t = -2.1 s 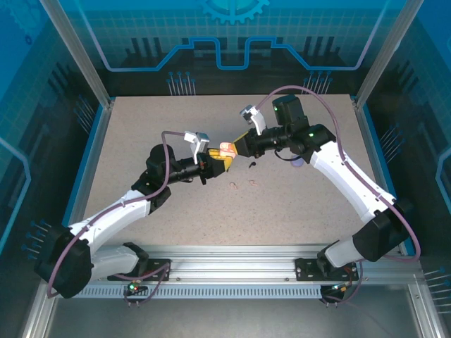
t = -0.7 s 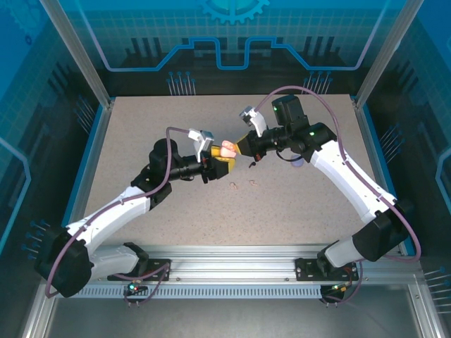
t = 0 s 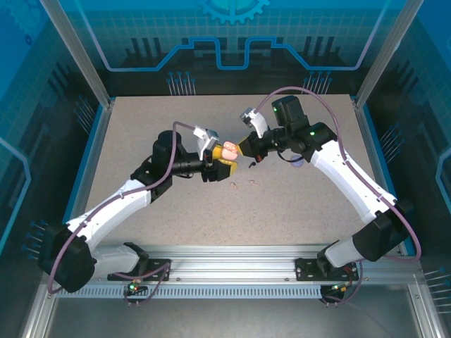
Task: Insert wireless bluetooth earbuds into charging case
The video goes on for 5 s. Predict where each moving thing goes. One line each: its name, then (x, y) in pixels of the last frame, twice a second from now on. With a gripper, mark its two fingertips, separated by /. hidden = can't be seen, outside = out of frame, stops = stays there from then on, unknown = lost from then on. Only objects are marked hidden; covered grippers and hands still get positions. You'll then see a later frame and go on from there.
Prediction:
pink charging case: (230, 151) (231, 150) (231, 150) (232, 150) (233, 152) (234, 153) (234, 153) (232, 151) (223, 145) (213, 138) (204, 127)
robot's left gripper: (231, 153)/(237, 164) (233, 154)/(236, 164) (230, 152)/(233, 160) (232, 154)/(234, 161) (231, 152)/(234, 162) (232, 154)/(234, 162) (232, 156)/(233, 162) (233, 157)/(234, 160) (233, 159)/(234, 162) (218, 149)/(220, 152) (203, 129)/(207, 132)
robot's right gripper: (238, 144)/(238, 144) (239, 145)/(239, 145) (240, 145)/(240, 145) (240, 145)/(240, 145) (242, 146)/(242, 146) (241, 148)/(241, 148) (241, 148)/(242, 148) (243, 147)/(243, 147) (239, 145)/(248, 137) (256, 139)/(271, 137) (235, 176)/(247, 174)

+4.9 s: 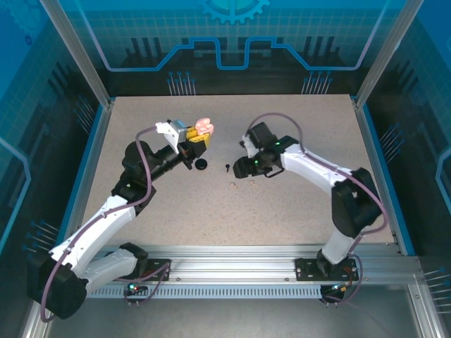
pink charging case: (204, 127) (202, 126) (202, 127) (202, 128) (202, 129) (207, 132) (214, 136) (220, 141) (222, 142) hidden hidden
robot's left gripper: (204, 130)/(208, 134) (201, 128)/(205, 132) (202, 129)/(206, 132) (202, 130)/(206, 133) (202, 130)/(206, 134) (204, 134)/(208, 137) (214, 139)/(217, 143) (220, 143)/(224, 148) (223, 144)/(226, 148) stops
robot's right gripper: (238, 170)/(251, 168) (229, 179)/(239, 176) (229, 182)/(237, 178) (232, 182)/(237, 179) (233, 181)/(236, 179) (238, 160)/(241, 159) (254, 127)/(257, 126) (241, 122)/(244, 121) (228, 131)/(232, 129) (223, 132)/(226, 130) (224, 131)/(227, 130)

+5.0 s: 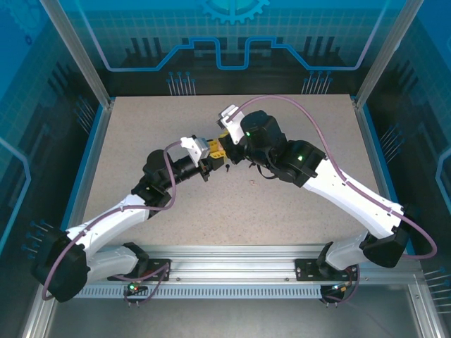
robot's left gripper: (224, 144)/(228, 149) (225, 145)/(228, 150) (225, 145)/(228, 150) (225, 146)/(228, 150) (224, 144)/(227, 149) (217, 142)/(220, 147) (212, 143)/(216, 147) stops
robot's right gripper: (224, 132)/(227, 130) (223, 135)/(226, 133) (222, 138)/(225, 135) (213, 134)/(226, 125) (229, 120)/(247, 114) (256, 151)/(272, 153) (245, 172)/(256, 169) (248, 178)/(258, 174) (249, 179)/(257, 176) (250, 180)/(255, 178) (252, 180)/(255, 179)

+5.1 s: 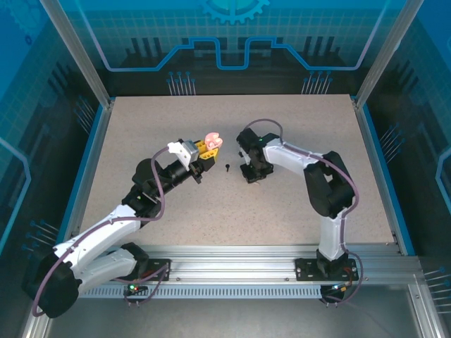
pink charging case: (213, 142) (214, 142) (216, 144) (217, 142) (217, 141) (216, 140) (217, 140) (217, 141) (218, 141) (218, 142) (228, 151)
pink earbud: (212, 143) (214, 144) (216, 146) (216, 143) (215, 142) (215, 142) (215, 142) (216, 142) (216, 142) (217, 143) (227, 152)
pink earbud: (256, 182) hidden hidden (223, 139) (222, 140) (221, 142) (221, 143) (221, 143) (221, 144) (222, 144) (232, 152)
robot's left gripper: (213, 143)/(216, 148) (213, 144)/(217, 148) (216, 146)/(220, 151) (217, 143)/(220, 147) (217, 143)/(220, 147) (217, 142)/(221, 147) (217, 142)/(221, 147) (218, 144)/(221, 148) (218, 144)/(221, 148) (218, 144)/(221, 148) (227, 151)/(229, 155)
robot's right gripper: (252, 177)/(255, 177) (251, 141)/(254, 142) (241, 112)/(244, 112) (226, 127)/(228, 127) (225, 126)/(227, 126) (221, 129)/(224, 129) (222, 130)/(224, 130) (224, 133)/(227, 133) (222, 134)/(231, 134) (234, 124)/(250, 124) (242, 116)/(263, 118)

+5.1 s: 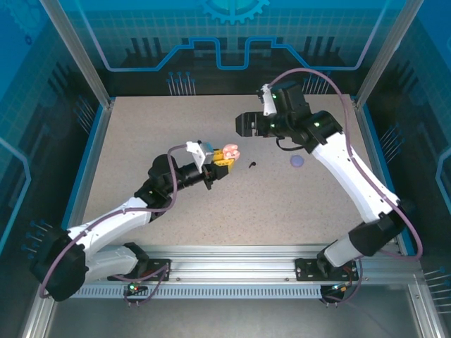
pink charging case: (230, 153) (237, 158) (243, 162) (248, 160) (268, 167) (288, 175) hidden (293, 182) stops
robot's left gripper: (230, 154)/(233, 159) (239, 158)/(242, 162) (241, 160)/(244, 165) (244, 157)/(246, 161) (271, 170)/(274, 172) (292, 177)/(295, 177) (294, 182)/(298, 180) (286, 182)/(301, 177) (258, 170)/(279, 168) (230, 154)/(254, 158) (193, 136)/(217, 134)
robot's right gripper: (240, 120)/(262, 120) (236, 132)/(257, 130) (240, 144)/(260, 140) (272, 134)/(295, 138) (297, 145)/(317, 156) (307, 139)/(325, 152) (307, 139)/(324, 152) (308, 135)/(325, 148) (301, 140)/(319, 152) (282, 154)/(303, 164) (255, 159)/(281, 165)

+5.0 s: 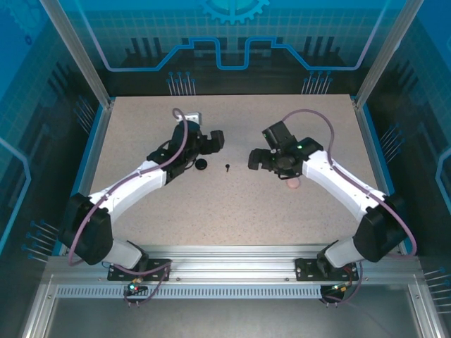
black charging case: (201, 164) (201, 164) (201, 164) (201, 164) (201, 164) (200, 164) (199, 165) (198, 164) (198, 165) (201, 173) (208, 186)
robot's left gripper: (193, 136)/(218, 135) (172, 137)/(196, 132) (181, 139)/(204, 137) (189, 153)/(211, 157) (187, 156)/(209, 163) (189, 155)/(209, 161) (188, 160)/(206, 165) (192, 162)/(205, 165) (194, 163)/(204, 165) (196, 170)/(206, 171) (204, 188)/(215, 188)
robot's right gripper: (256, 159)/(281, 166) (221, 142)/(246, 147) (222, 141)/(246, 146) (243, 154)/(266, 160) (249, 154)/(273, 161) (251, 157)/(274, 164) stops

